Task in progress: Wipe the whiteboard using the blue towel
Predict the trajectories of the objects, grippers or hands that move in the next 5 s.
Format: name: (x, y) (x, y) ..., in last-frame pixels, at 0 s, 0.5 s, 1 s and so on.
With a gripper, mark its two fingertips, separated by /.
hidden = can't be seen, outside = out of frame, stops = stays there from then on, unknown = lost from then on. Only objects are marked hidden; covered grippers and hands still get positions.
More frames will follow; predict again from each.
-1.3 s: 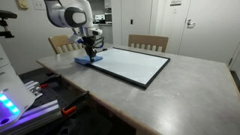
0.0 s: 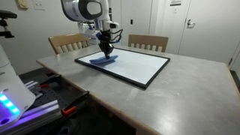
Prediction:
blue towel: (104, 60) (106, 61) (108, 63) (113, 66) (120, 68) (130, 70) (138, 72) (144, 73) (144, 74) (144, 71) (143, 68)
gripper: (108, 58)/(108, 58) (111, 60)/(110, 60) (115, 63)/(114, 63) (120, 66)/(120, 66) (128, 68)/(128, 68) (138, 69)/(138, 69) (148, 72)/(147, 72) (155, 73)/(154, 73) (153, 76)/(153, 76) (155, 77)/(155, 77) (153, 69)/(152, 69)

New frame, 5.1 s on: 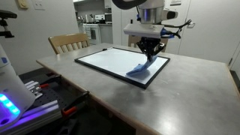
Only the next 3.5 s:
blue towel: (143, 67) (131, 48) (114, 43) (111, 48) (109, 51) (106, 52) (104, 52) (103, 51)
gripper: (150, 62)/(150, 62) (134, 38)/(133, 38) (114, 34)/(114, 33) (111, 39)/(111, 39) (109, 43)/(109, 43) (102, 48)/(102, 48) (100, 48)/(99, 48) (99, 48)/(97, 48)

